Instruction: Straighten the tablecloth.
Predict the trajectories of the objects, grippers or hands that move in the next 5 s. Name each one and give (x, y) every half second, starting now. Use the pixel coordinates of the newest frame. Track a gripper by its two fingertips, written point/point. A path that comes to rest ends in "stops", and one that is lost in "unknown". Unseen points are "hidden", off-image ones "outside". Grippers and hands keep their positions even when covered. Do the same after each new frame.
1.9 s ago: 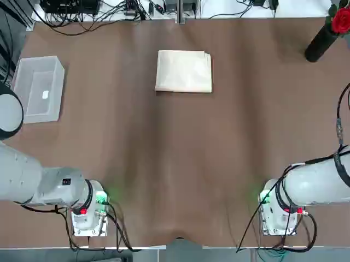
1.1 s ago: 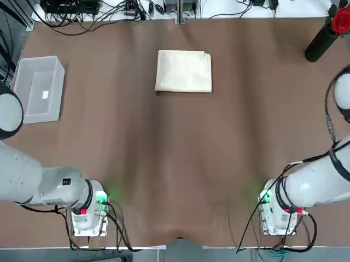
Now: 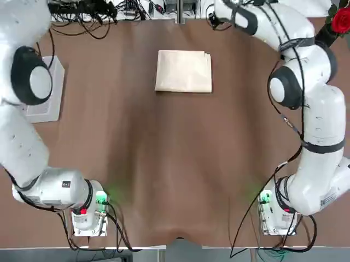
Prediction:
left gripper: (116, 23)/(102, 24) (139, 28)/(125, 32) (156, 39)/(143, 43) (163, 47)/(151, 51) (164, 51)/(155, 54) (165, 56)/(159, 57) (162, 56)/(161, 57) (163, 57)/(161, 58) (165, 63)/(163, 63) (163, 74)/(161, 75) (165, 88)/(163, 88)
right gripper: (213, 29)/(215, 29) (207, 45)/(209, 45) (204, 52)/(206, 53) (203, 53)/(206, 54) stops

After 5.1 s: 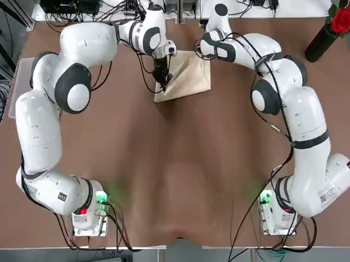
cream tablecloth: (183, 75) (184, 77) (186, 81) (189, 90) (189, 97) stops
left gripper: (165, 91)/(164, 91) (166, 99)/(165, 99) (168, 107)/(166, 108) (170, 116)/(168, 115) (170, 119)/(164, 117) (171, 110)/(157, 104) (157, 79)/(142, 75) (143, 48)/(127, 45) (112, 20)/(96, 19) outside outside
right gripper: (203, 55)/(206, 56) (203, 55)/(206, 56) (203, 55)/(206, 56) (203, 55)/(206, 56) (203, 55)/(206, 56) (204, 55)/(207, 55) (208, 53)/(214, 54) (211, 52)/(221, 52) (214, 56)/(225, 58) (211, 68)/(221, 72) (210, 75)/(220, 79)

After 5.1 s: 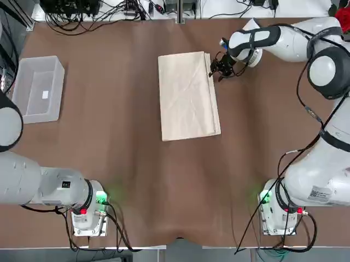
cream tablecloth: (189, 97) (189, 97) (189, 97) (189, 97) (188, 96) (195, 95) (210, 93) (229, 91) (248, 90) (261, 90) (265, 91)
right gripper: (209, 76)/(219, 81) (208, 80)/(217, 86) (206, 80)/(215, 86) (202, 81)/(211, 87) (205, 84)/(209, 86) (212, 81)/(213, 82) (228, 77)/(229, 78) (247, 75)/(248, 76) (267, 74)/(268, 75) (281, 72)/(282, 73) (286, 68)/(287, 70)

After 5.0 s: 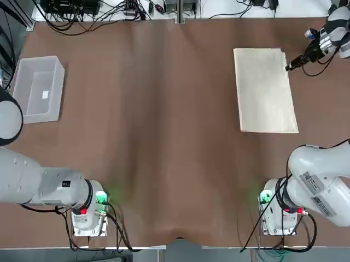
right gripper: (286, 68)/(287, 70) (287, 71)/(288, 73) (286, 76)/(288, 79) (285, 81)/(288, 85) (284, 83)/(288, 87) (283, 84)/(287, 88) (282, 85)/(287, 89) (282, 86)/(287, 89) (283, 87)/(287, 91) (283, 88)/(286, 90) (282, 89)/(283, 90)

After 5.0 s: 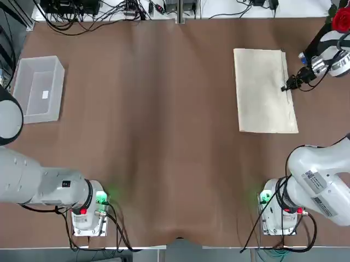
cream tablecloth: (265, 91) (264, 91) (264, 91) (264, 90) (255, 86) (225, 91) (215, 95) stops
right gripper: (282, 89)/(283, 90) (275, 81)/(276, 82) (267, 72)/(269, 74) (251, 64)/(252, 66) (220, 64)/(221, 65) (179, 74)/(181, 76) (170, 72)/(179, 75) (192, 47)/(205, 50) (230, 27)/(246, 28) (272, 15)/(290, 14) (299, 11)/(320, 10)

